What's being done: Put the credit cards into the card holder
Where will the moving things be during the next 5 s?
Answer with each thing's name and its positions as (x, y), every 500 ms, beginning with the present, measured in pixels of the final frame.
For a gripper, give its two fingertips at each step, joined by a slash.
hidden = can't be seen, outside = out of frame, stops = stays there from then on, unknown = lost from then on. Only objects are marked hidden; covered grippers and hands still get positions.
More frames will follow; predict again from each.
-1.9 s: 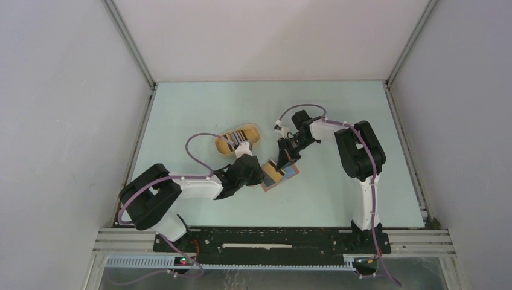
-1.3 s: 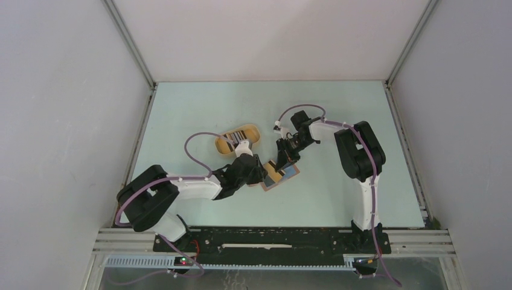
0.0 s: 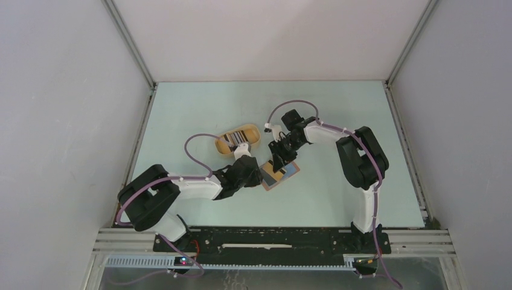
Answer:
gold credit card with black stripe: (274, 171) (273, 172) (273, 172) (272, 173) (271, 174) (272, 182) (272, 183) (272, 183) (271, 186) stops
robot's right gripper: (274, 171)/(278, 169) (273, 174)/(277, 170) (272, 175)/(277, 170) (271, 178)/(276, 172) (271, 178)/(276, 172) (272, 180)/(277, 175) (272, 180)/(277, 176) (272, 181)/(275, 177) (272, 182)/(275, 179) (272, 185)/(276, 180) (275, 175)/(276, 173)

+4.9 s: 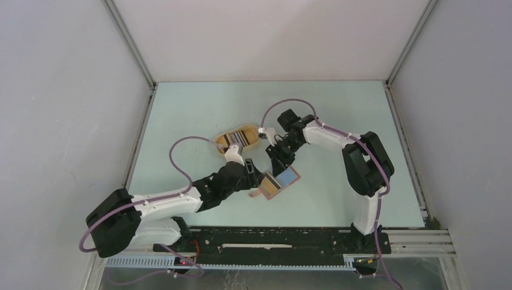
robot's left gripper: (253, 176)/(263, 175) (252, 184)/(260, 184) (254, 185)/(262, 184) (250, 171)/(260, 172) (233, 171)/(247, 171) (233, 190)/(248, 188) (239, 192)/(249, 191) (246, 195)/(252, 194) (249, 193)/(250, 193) (251, 185)/(251, 185) (260, 176)/(260, 176)
robot's right gripper: (274, 176)/(276, 173) (278, 180)/(278, 180) (276, 182)/(276, 182) (282, 161)/(282, 161) (288, 166)/(296, 149) (290, 176)/(298, 169) (290, 177)/(298, 172) (288, 178)/(296, 175) (285, 181)/(292, 179) (285, 181)/(291, 179) (282, 183)/(288, 182)

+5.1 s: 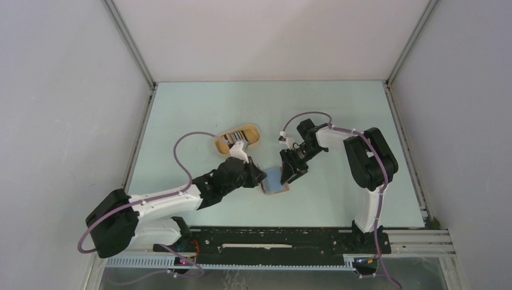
robot's left gripper: (265, 174)/(265, 174) (285, 173)/(285, 173) (287, 176)/(294, 175) (281, 164)/(290, 164) (253, 173)/(259, 173) (254, 179)/(257, 179) (271, 175)/(274, 175) (274, 177)/(277, 177) (277, 177)/(281, 176) (272, 177)/(280, 177) (266, 181)/(280, 177)
robot's right gripper: (281, 183)/(288, 182) (290, 169)/(297, 170) (293, 164)/(299, 164) (293, 162)/(297, 162) (287, 167)/(291, 166) (287, 177)/(289, 176) (286, 176)/(288, 176) (294, 166)/(298, 167) (287, 170)/(288, 170) (286, 178)/(286, 178) (287, 177)/(287, 177)

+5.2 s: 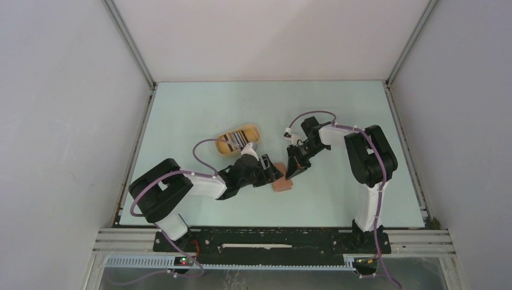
brown leather card holder: (281, 177) (281, 176) (283, 175) (290, 169) (293, 171) (293, 180) (295, 188) stops
robot's left gripper: (270, 178)/(282, 174) (276, 175)/(282, 172) (282, 172)/(282, 172) (285, 168)/(285, 168) (293, 171)/(293, 171) (299, 183)/(297, 186) (298, 179)/(294, 195) (286, 164)/(292, 177) (293, 180)/(294, 182) (292, 186)/(292, 186) (294, 187)/(294, 187)
robot's right gripper: (287, 177)/(287, 177) (288, 177)/(288, 177) (290, 175)/(292, 176) (321, 139)/(324, 136) (332, 136)/(335, 133) (330, 138)/(334, 136) (326, 141)/(330, 139) (313, 150)/(317, 147) (303, 163)/(307, 162) (303, 167)/(308, 166) (302, 168)/(305, 169)

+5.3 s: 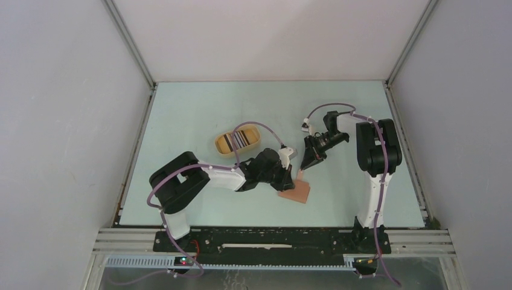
robot's left gripper: (294, 186)/(294, 186) (294, 186)/(294, 186) (294, 184)/(294, 184) (288, 180)/(289, 181) (284, 180)/(285, 180) (287, 183)/(287, 183) (287, 182)/(287, 182) (288, 177)/(288, 177) (284, 180)/(284, 180) (280, 176)/(280, 176) (280, 175)/(281, 175)
robot's right gripper: (301, 168)/(302, 168) (302, 169)/(302, 169) (302, 169)/(302, 169) (301, 164)/(301, 164) (301, 166)/(301, 166) (299, 167)/(299, 167) (297, 171)/(297, 171) (298, 178)/(298, 178) stops

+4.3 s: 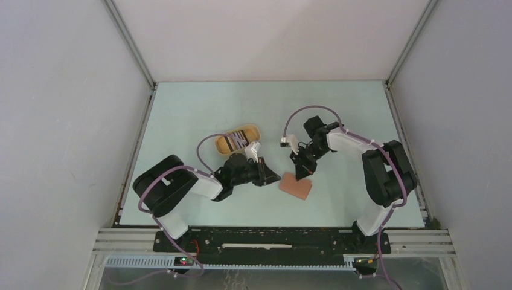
robot's right gripper: (296, 179)/(296, 179) (295, 180)/(295, 180) (295, 182)/(295, 182) (295, 182)/(295, 182) (295, 184)/(295, 184) (296, 185)/(296, 185) (296, 183)/(297, 180) (296, 180)/(298, 175) (301, 170)/(304, 164) (301, 173)/(302, 170) (302, 173)/(303, 171)

